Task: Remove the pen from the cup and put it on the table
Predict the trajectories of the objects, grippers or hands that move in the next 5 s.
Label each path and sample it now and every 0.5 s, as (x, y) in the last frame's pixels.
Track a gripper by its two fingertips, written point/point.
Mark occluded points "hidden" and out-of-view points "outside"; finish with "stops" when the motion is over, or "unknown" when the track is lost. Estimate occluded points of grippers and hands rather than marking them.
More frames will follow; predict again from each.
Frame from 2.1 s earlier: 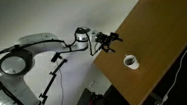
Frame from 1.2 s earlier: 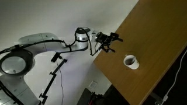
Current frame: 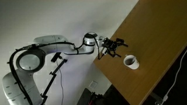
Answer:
grey marker pen with red cap: (133, 62) (133, 62) (133, 62) (133, 62) (133, 62) (133, 62) (133, 62) (133, 62) (133, 62) (130, 60) (126, 58)
gripper: (121, 56)/(128, 47) (126, 56)/(131, 47) (131, 53)/(133, 44) (134, 57)/(136, 47) (133, 60)/(136, 51) (133, 62)/(136, 53) (133, 62)/(137, 53) (136, 60)/(137, 55) (136, 59)/(137, 56) (133, 58)/(134, 55) (128, 56)/(129, 54)

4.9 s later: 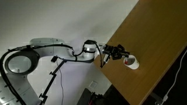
grey marker pen with red cap: (127, 59) (123, 54) (120, 50) (117, 47) (113, 47) (110, 48) (109, 51) (109, 53) (110, 55) (113, 56) (113, 56)
gripper: (129, 56)/(130, 54) (124, 52)/(125, 49) (121, 47)/(122, 44) (119, 43)/(119, 41) (115, 40)/(115, 39) (113, 42)/(113, 41) (112, 46)/(112, 45) (113, 49)/(112, 48) (114, 51)/(114, 50) (115, 51)/(114, 49) (113, 46)/(112, 43)

